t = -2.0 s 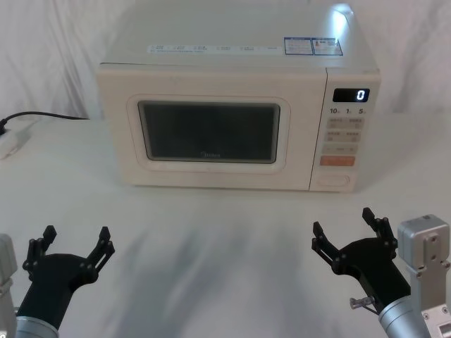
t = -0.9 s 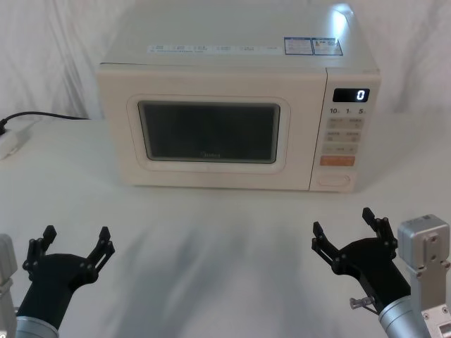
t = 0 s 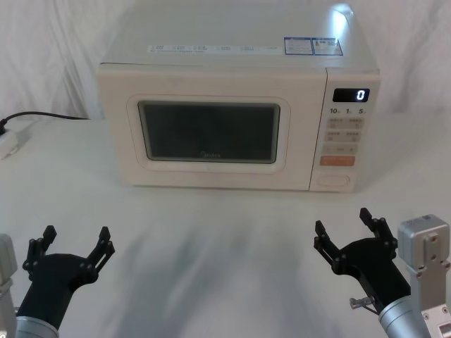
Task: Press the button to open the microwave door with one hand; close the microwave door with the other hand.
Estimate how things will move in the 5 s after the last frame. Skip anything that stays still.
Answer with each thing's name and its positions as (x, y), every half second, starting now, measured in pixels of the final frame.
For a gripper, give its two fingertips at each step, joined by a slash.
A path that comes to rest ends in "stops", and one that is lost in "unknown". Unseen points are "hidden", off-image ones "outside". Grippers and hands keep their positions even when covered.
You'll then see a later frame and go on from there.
robot's right gripper: (317, 218)/(361, 207) (328, 215)/(351, 209) (340, 215)/(342, 215) (340, 215)/(341, 215) (337, 205)/(338, 204) (329, 192)/(331, 192) (325, 186)/(327, 186) (325, 187)/(327, 187) (327, 184)/(329, 183) (327, 178)/(328, 178) (331, 175)/(332, 175)

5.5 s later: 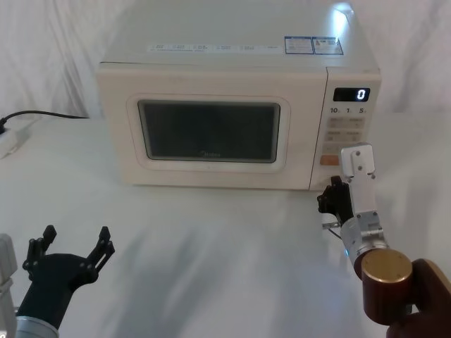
cream microwave door: (213, 127) (213, 127) (213, 127) (213, 127) (210, 133) (197, 160) (159, 188) (144, 196) stops
robot's right gripper: (333, 175)/(334, 175) (335, 174)/(336, 174) (336, 175)/(337, 175) (334, 175)/(335, 174) (331, 174)/(332, 174) (329, 172)/(330, 172) (329, 169)/(330, 169) (328, 175)/(329, 174) (333, 183)/(334, 183) (355, 178)/(362, 178) (359, 183)/(387, 180)

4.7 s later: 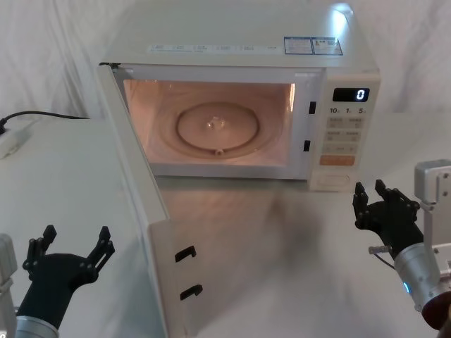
robot's left gripper: (51, 226)/(101, 227) (51, 226)/(101, 227) (51, 226)/(101, 227) (51, 226)/(101, 227) (51, 226)/(101, 227) (51, 226)/(101, 227) (54, 226)/(98, 226) (65, 226)/(87, 226) (72, 229)/(74, 229) (66, 220)/(67, 220) (66, 196)/(68, 196)
robot's right gripper: (359, 181)/(374, 179) (363, 185)/(400, 181) (371, 188)/(417, 184) stops

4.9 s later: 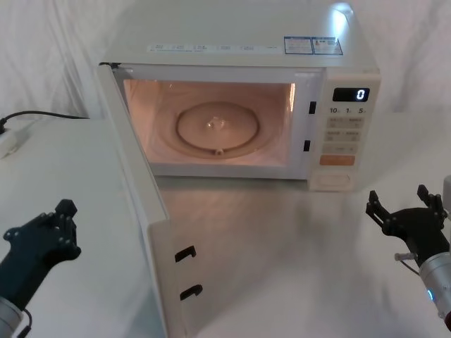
cream microwave door: (143, 196) (143, 196) (154, 191) (164, 186) (175, 181) (192, 169) (202, 158) (208, 148) (211, 141) (212, 134) (213, 130)
robot's left gripper: (67, 201)/(68, 201) (76, 188)/(78, 188) (114, 181)/(116, 181) (144, 171)/(146, 171) (169, 155)/(170, 155) (187, 139)/(188, 140) (210, 121)/(211, 122) (223, 114)/(224, 114) (231, 102)/(232, 102) (233, 93)/(235, 94) (237, 87)/(238, 87)

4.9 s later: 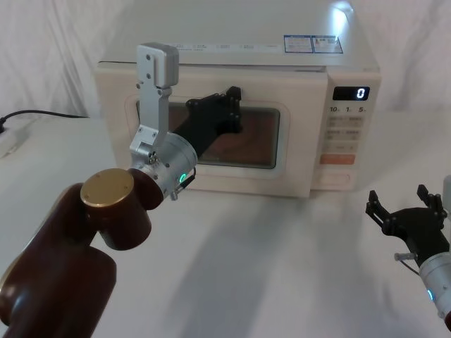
robot's left gripper: (236, 88)/(237, 88) (238, 87)/(240, 87) (235, 87)/(236, 88) (232, 87)/(233, 87) (229, 86)/(231, 86) (222, 89)/(223, 90) (200, 99)/(201, 99) (156, 113)/(161, 114) (102, 134)/(128, 136) (76, 160)/(122, 163) (74, 175)/(119, 176)

